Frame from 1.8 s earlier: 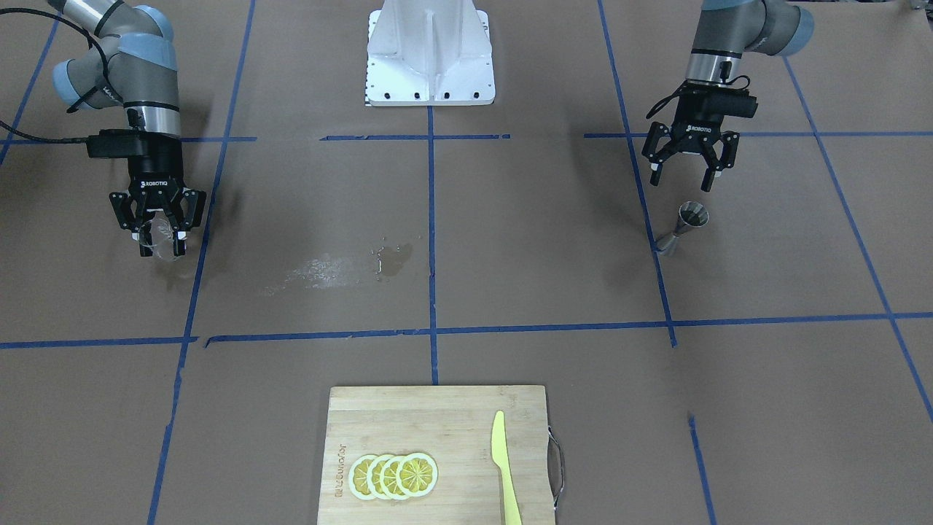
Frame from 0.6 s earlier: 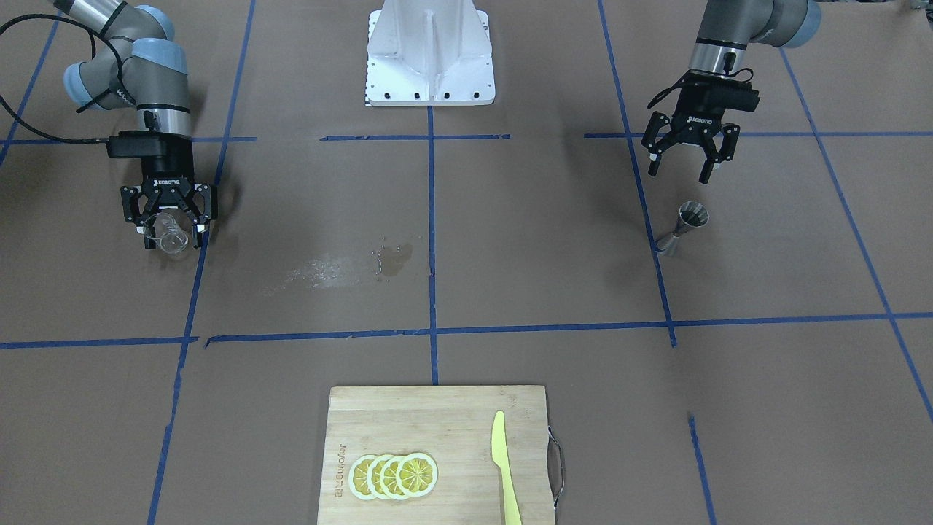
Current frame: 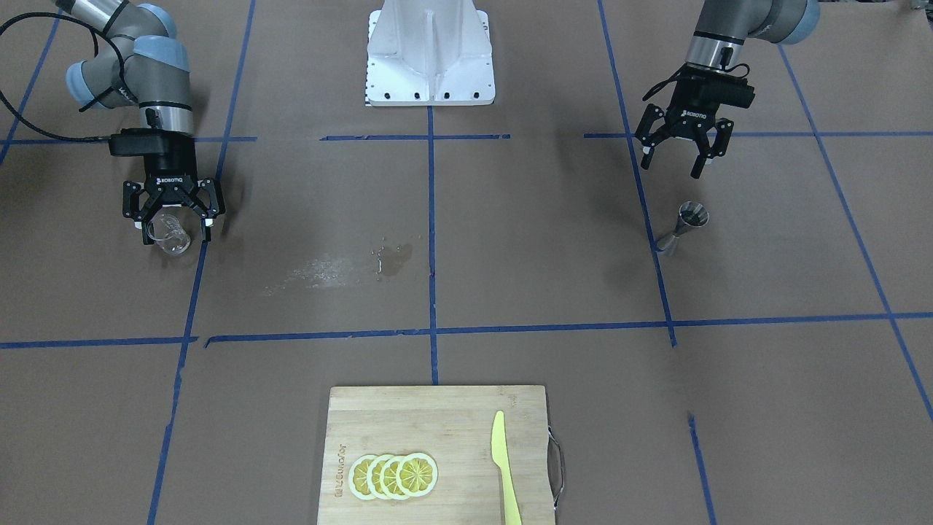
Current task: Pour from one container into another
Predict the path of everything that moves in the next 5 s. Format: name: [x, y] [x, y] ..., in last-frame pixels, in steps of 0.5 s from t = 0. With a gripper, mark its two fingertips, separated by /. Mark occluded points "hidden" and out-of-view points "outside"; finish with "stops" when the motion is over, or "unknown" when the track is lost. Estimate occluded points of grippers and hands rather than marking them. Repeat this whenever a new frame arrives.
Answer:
robot's left gripper: [691, 178]/[645, 169] [684, 174]/[639, 165] [683, 174]/[637, 164] [673, 165]/[628, 153] [666, 133]/[622, 119] [669, 99]/[623, 88] [690, 96]/[640, 85] [739, 137]/[679, 124] [851, 193]/[784, 173] outside/[900, 212] outside/[931, 203]
robot's right gripper: [205, 246]/[152, 248] [198, 244]/[144, 245] [194, 220]/[140, 224] [181, 193]/[129, 198] [186, 138]/[136, 147] [165, 100]/[112, 105] [93, 118]/[24, 119] [18, 146]/outside outside outside outside

